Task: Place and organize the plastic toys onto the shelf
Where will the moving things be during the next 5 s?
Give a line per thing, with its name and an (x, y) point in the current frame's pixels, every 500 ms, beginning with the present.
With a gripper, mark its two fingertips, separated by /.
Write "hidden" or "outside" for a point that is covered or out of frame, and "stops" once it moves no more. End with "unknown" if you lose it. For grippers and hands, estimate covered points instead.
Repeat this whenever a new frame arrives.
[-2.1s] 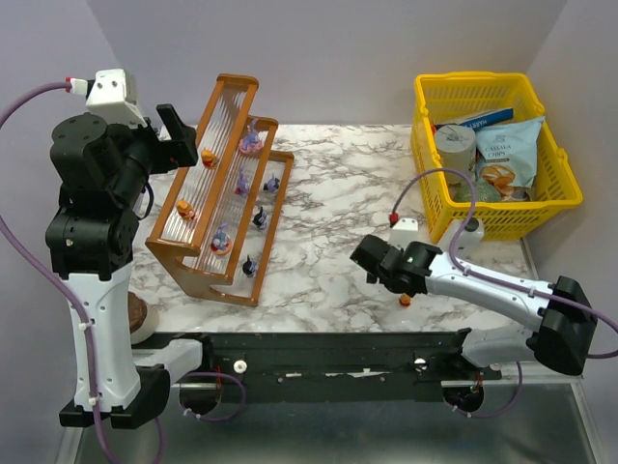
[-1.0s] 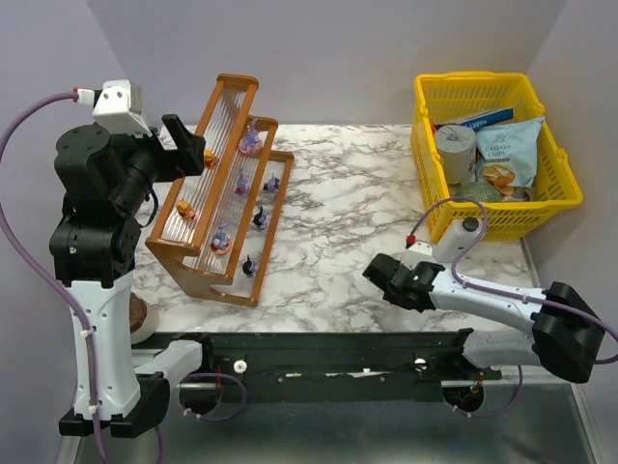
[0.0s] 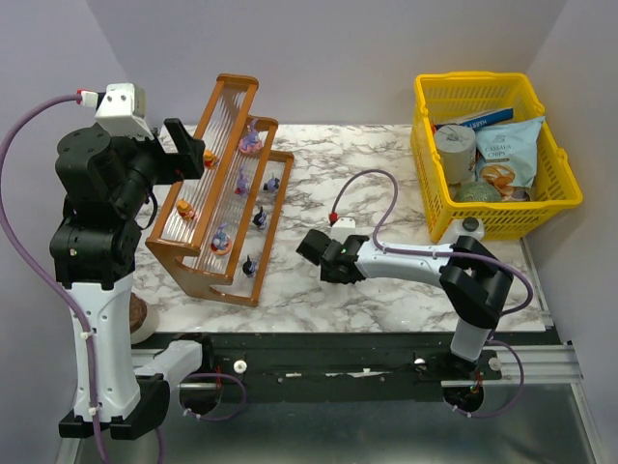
small orange bear toy: hidden hidden (335, 276) (335, 276) (335, 279) (334, 281) (333, 284) hidden hidden (308, 241) (272, 127)
robot's left gripper: (159, 142)/(203, 141) (160, 143)/(203, 143) (162, 146)/(204, 145) (163, 145)/(205, 145) (164, 146)/(206, 146) (165, 152)/(207, 151) (167, 152)/(209, 151) (170, 147)/(211, 146) (170, 145)/(211, 145) (170, 145)/(211, 144) (167, 130)/(208, 127)
robot's right gripper: (330, 274)/(341, 274) (322, 258)/(345, 259) (348, 252)/(348, 252) (341, 269)/(341, 269) (342, 278)/(342, 278) (339, 291)/(339, 291) (334, 284)/(359, 277) (324, 281)/(344, 271) (327, 280)/(334, 276) (308, 240)/(312, 237) (264, 128)/(269, 124)

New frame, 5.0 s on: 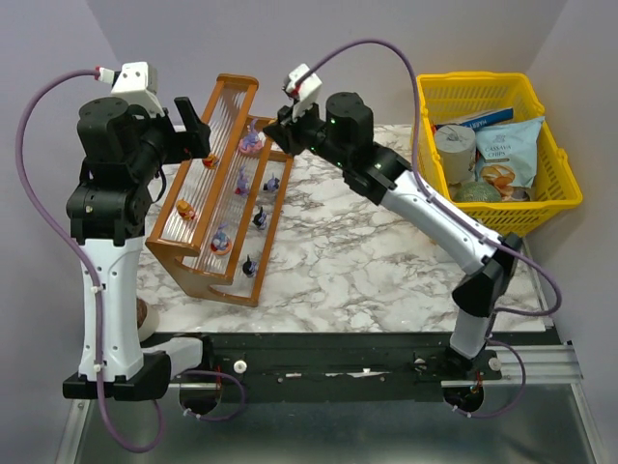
small orange bear toy: (272, 127) (238, 119) (227, 124) (222, 129) stops
robot's left gripper: (167, 130)/(208, 127) (160, 123)/(200, 115) (161, 121)/(200, 111) (156, 122)/(195, 111) (158, 123)/(196, 113) (160, 124)/(198, 114) (162, 124)/(199, 114) (163, 125)/(201, 115) (165, 125)/(202, 115) (175, 121)/(211, 112) (197, 119)/(225, 114)
robot's right gripper: (264, 128)/(269, 124) (231, 123)/(235, 118) (219, 128)/(222, 123) (215, 132)/(219, 127) (215, 135)/(219, 130) (215, 136)/(221, 128) (216, 134)/(222, 127) (215, 135)/(222, 126) (214, 136)/(223, 126) (215, 140)/(232, 121) (277, 125)/(299, 106)

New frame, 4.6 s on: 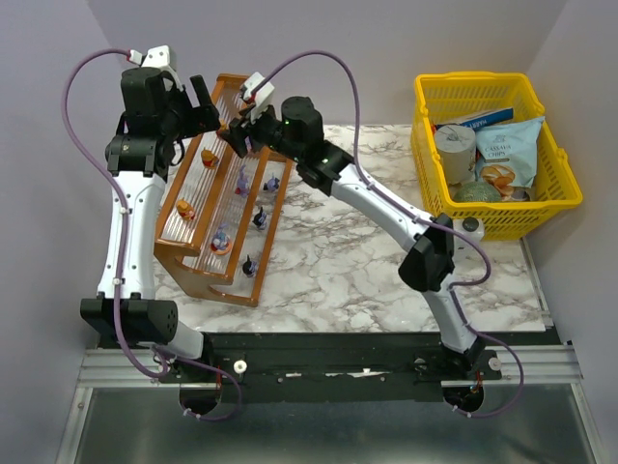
small orange bear toy: (223, 130) (222, 131) (223, 132) (222, 132) (222, 130) (227, 122) (229, 117) stops
robot's left gripper: (181, 119)/(216, 111) (202, 120)/(226, 115) (212, 122)/(227, 119) (215, 123)/(225, 122) (216, 121)/(224, 120) (221, 112)/(229, 112) (221, 108)/(230, 107) (221, 106)/(230, 106) (219, 105)/(232, 105) (212, 100)/(231, 100) (186, 95)/(223, 96)
robot's right gripper: (221, 133)/(239, 114) (291, 132)/(313, 114) (312, 169)/(334, 154) (315, 169)/(338, 155) (317, 169)/(340, 155) (318, 170)/(341, 156) (319, 170)/(342, 156) (320, 169)/(343, 156) (320, 169)/(343, 156) (320, 169)/(343, 156) (324, 180)/(353, 167)

